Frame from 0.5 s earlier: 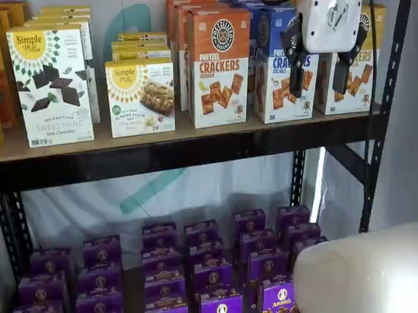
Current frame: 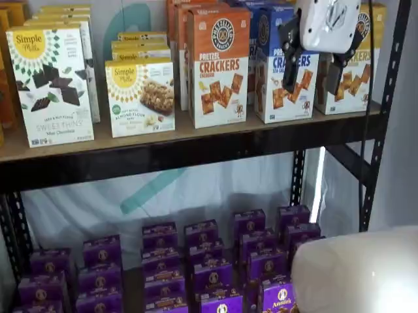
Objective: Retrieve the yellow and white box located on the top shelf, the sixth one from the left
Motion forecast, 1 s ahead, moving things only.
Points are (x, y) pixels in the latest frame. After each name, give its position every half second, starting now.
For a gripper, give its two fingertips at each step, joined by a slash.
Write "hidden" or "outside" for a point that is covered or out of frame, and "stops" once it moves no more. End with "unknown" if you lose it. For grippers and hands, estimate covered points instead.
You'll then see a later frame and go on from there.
robot gripper: (288, 91)/(332, 94) (302, 98)/(344, 91) (325, 88)/(362, 78)

